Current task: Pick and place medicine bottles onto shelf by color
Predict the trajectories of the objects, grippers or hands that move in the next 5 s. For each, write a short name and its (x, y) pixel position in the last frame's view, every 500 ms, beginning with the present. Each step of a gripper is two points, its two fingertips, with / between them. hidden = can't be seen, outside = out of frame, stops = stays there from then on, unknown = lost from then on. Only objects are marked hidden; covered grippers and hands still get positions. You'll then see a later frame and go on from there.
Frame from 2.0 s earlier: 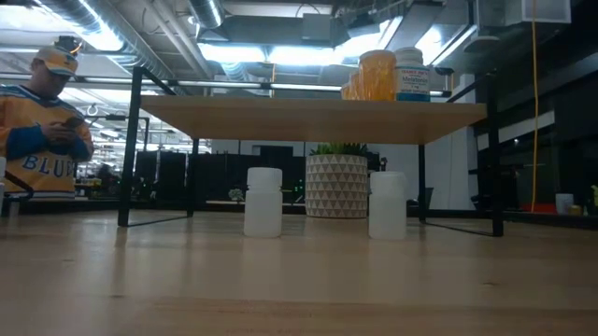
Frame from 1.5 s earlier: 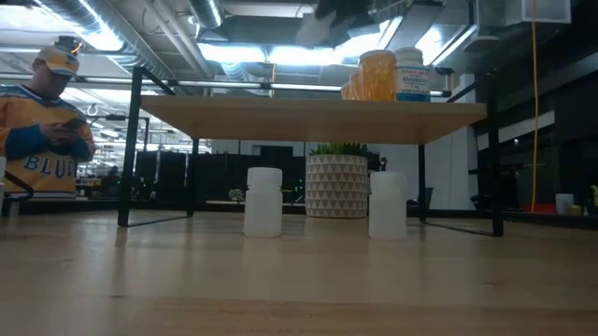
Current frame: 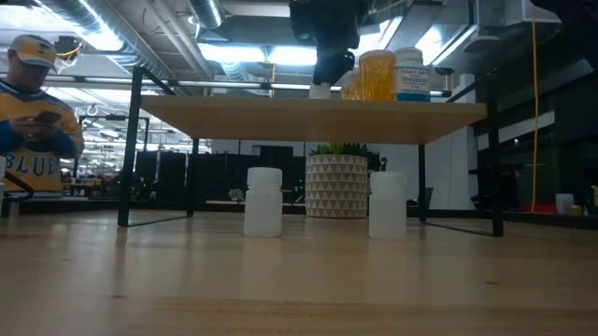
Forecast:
robot's right gripper: (314, 86)/(318, 95) outside outside (366, 57)/(396, 76) (342, 148)/(389, 143) (415, 59)/(437, 74) (416, 106)/(450, 124) (365, 168)/(405, 177) (359, 176)/(395, 181) (353, 186)/(389, 188) (356, 190)/(379, 191)

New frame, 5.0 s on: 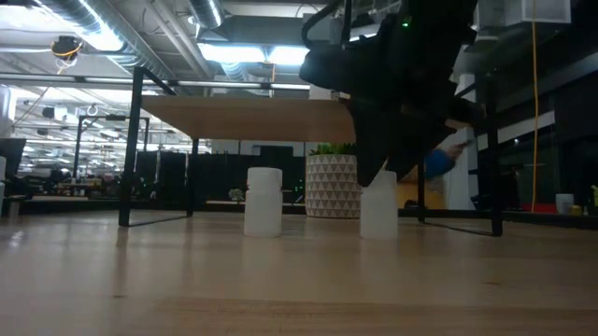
small white bottle: (378, 205) hidden hidden (308, 28) (313, 53) (318, 79) (320, 90) (320, 90) hidden hidden (320, 90)
robot's right gripper: (356, 190)/(379, 191) (340, 142)/(360, 150) outside (303, 17)/(309, 27) (320, 60)/(325, 66) (312, 70)/(320, 76) (311, 63)/(321, 70) outside outside/(263, 1) (216, 104)/(246, 134) (210, 144)/(232, 151)

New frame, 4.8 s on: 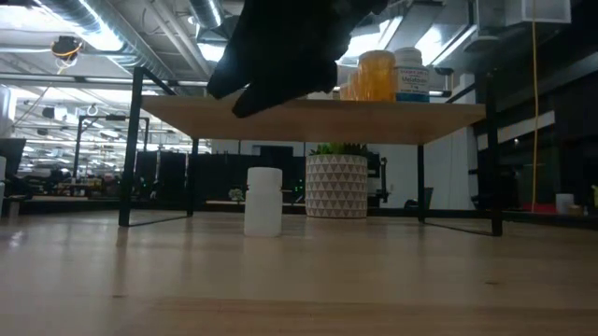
small white bottle: (263, 203) (263, 203) (263, 203) (263, 203) (263, 203) (263, 203) (263, 203) (255, 203) (259, 93) (306, 17) (367, 3)
robot's right gripper: (214, 107)/(236, 123) (213, 114)/(231, 115) (234, 126)/(250, 133) (230, 133)/(250, 139) (253, 149)/(270, 143) (251, 186)/(271, 169) (246, 193)/(267, 176) (244, 196)/(261, 187) (235, 139)/(247, 142) outside outside

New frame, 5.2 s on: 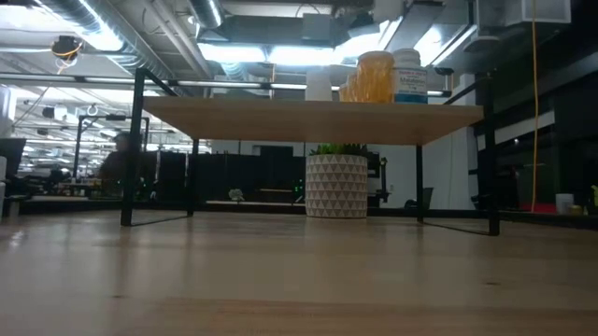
small white bottle: (388, 4) (352, 37) (329, 61) (325, 72) (322, 81) (321, 81) (320, 81) (319, 81) (319, 81) (319, 81) (324, 81)
robot's right gripper: outside (324, 13)/(327, 23) (325, 55)/(329, 63) (319, 71)/(324, 78) (315, 70)/(321, 79) (299, 26)/(308, 39) (286, 48)/(290, 55) (293, 75)/(296, 77) (297, 78)/(300, 80) (293, 53)/(295, 58) (303, 65)/(305, 68)

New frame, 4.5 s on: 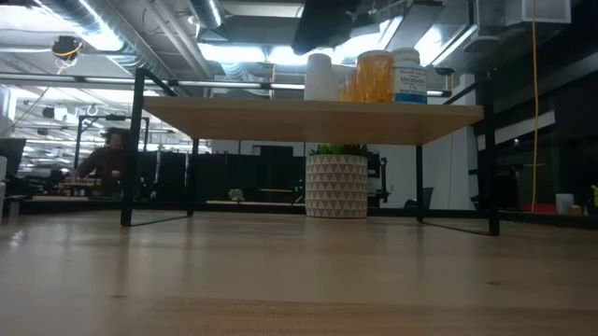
small white bottle: (319, 81) (324, 81) (330, 81) stops
robot's right gripper: (293, 53)/(295, 58) (303, 65)/(305, 68) (300, 44)/(303, 48) outside/(388, 1) outside outside outside outside outside outside outside

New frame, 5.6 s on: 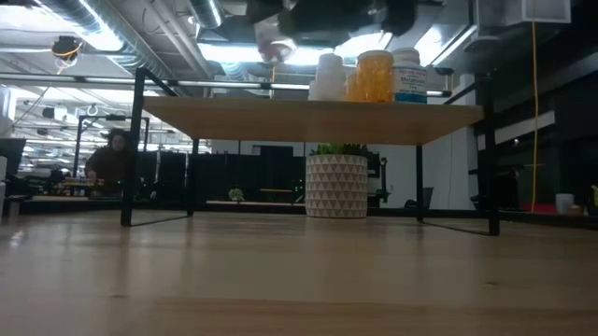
clear bottle with green label: (273, 35) (255, 46) (252, 58) (249, 65) (246, 71) (248, 73) stops
robot's right gripper: (254, 27)/(282, 35) (232, 36)/(258, 46) (239, 53)/(268, 61) (226, 63)/(257, 72) (230, 67)/(261, 75) (232, 70)/(262, 78) (227, 35)/(257, 40) outside outside outside outside

